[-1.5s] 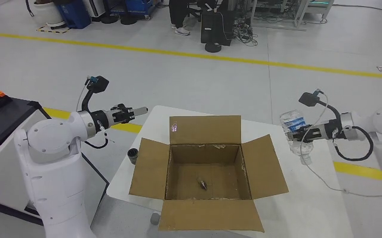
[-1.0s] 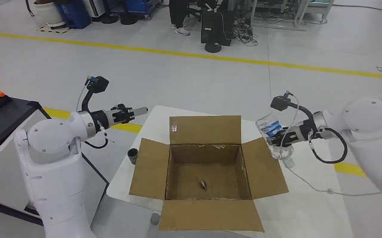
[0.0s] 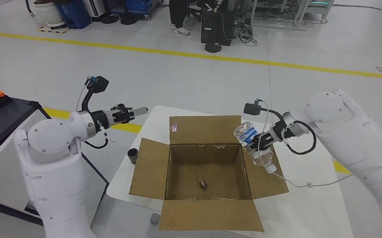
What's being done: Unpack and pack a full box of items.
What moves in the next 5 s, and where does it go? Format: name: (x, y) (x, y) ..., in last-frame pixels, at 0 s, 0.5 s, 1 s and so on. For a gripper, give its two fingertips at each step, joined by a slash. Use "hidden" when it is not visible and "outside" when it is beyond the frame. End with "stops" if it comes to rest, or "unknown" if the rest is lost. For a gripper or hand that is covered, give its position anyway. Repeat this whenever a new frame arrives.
clear plastic bottle with blue label: (254, 146) (248, 148) (242, 149) (235, 154) (232, 156) (231, 158) (229, 163) (227, 167) (226, 170) (221, 176) (213, 183)
right gripper: (247, 145)/(249, 150) (241, 146)/(243, 151) (236, 147)/(236, 152) (230, 151)/(229, 156) (228, 153)/(226, 158) (227, 155)/(225, 159) (228, 159)/(221, 162) (228, 164)/(218, 165) (228, 167)/(216, 168) (229, 171)/(212, 168) (235, 175)/(204, 166)

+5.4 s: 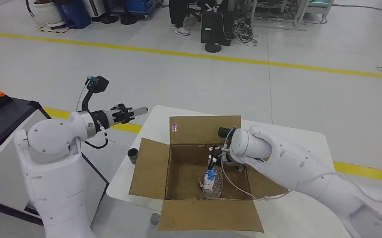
cardboard box: (208, 173) (212, 171) (220, 170) (226, 170) (227, 170) (227, 170) (228, 171) (231, 173) stops
clear plastic bottle with blue label: (213, 183) (216, 181) (223, 180) (228, 179) (229, 179) (229, 180) (230, 180) (233, 182) stops
small metal part: (202, 184) (204, 183) (212, 178) (217, 178) hidden hidden (220, 180) (222, 182) stops
left gripper: (147, 109)/(147, 111) (147, 109)/(147, 111) (147, 109)/(147, 111) (147, 109)/(147, 111) (147, 109)/(147, 111) (147, 109)/(147, 111) (147, 109)/(147, 111) (147, 109)/(147, 111) (147, 109)/(148, 111) (147, 109)/(148, 111) (142, 116)/(143, 118)
right gripper: (240, 171)/(209, 168) (244, 170)/(211, 165) (252, 174)/(219, 164) (260, 174)/(228, 164) (248, 181)/(221, 175) (237, 187)/(216, 185) (234, 188)/(226, 189) (232, 184)/(230, 186) (234, 174)/(233, 177) (239, 163)/(239, 166) (240, 161)/(240, 164)

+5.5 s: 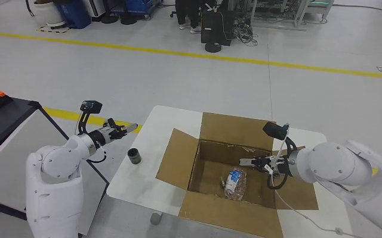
dark metal cylinder: (134, 156) (134, 156) (134, 156) (134, 156) (134, 156) (134, 156) (134, 156) (134, 156) (134, 156) (127, 153) (114, 150)
left gripper: (136, 124)/(137, 126) (135, 127)/(136, 129) (133, 131)/(135, 133) (132, 136)/(133, 138) (130, 141)/(132, 143) (130, 147)/(137, 150) (131, 152)/(142, 157) (131, 153)/(144, 158) (131, 153)/(143, 158) (124, 150)/(135, 153) (111, 145)/(124, 148)

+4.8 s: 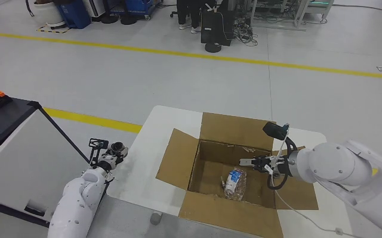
dark metal cylinder: (119, 151) (107, 149) (96, 147) (91, 146) (94, 145) (107, 141) (124, 139) (147, 143) (157, 142) (189, 147) (204, 149)
left gripper: (115, 146)/(128, 149) (104, 144)/(117, 147) (92, 142)/(107, 145) (87, 141)/(103, 144) (90, 140)/(105, 144) (103, 132)/(119, 143) (120, 128)/(135, 144) (146, 132)/(158, 151) (157, 132)/(167, 152) (191, 141)/(195, 157) (208, 146)/(209, 161)
right gripper: (240, 161)/(240, 164) (239, 157)/(239, 160) (239, 154)/(239, 157) (254, 149)/(254, 151) (275, 143)/(274, 145) stops

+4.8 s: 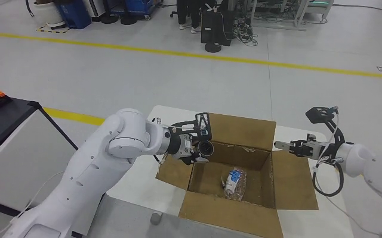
dark metal cylinder: (204, 149) (204, 149) (220, 152) (228, 153) (233, 155) (232, 157) (232, 164) (234, 170) stops
left gripper: (208, 146)/(209, 161) (208, 146)/(209, 161) (225, 149)/(224, 165) (233, 152)/(231, 165) (239, 154)/(236, 166) (237, 157)/(233, 169) (237, 164)/(234, 176) (239, 170)/(236, 181) (238, 169)/(235, 181) (238, 158)/(236, 182) (238, 154)/(239, 183)

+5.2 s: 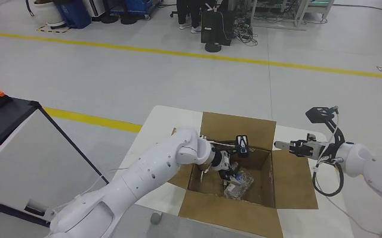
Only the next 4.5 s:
left gripper: (238, 155)/(240, 183) (233, 155)/(236, 186) (231, 153)/(238, 181) (229, 160)/(237, 180) (228, 173)/(235, 183) (207, 158)/(212, 164) (186, 143)/(189, 146) (176, 141)/(177, 143) (187, 148)/(188, 150) (205, 155)/(206, 158)

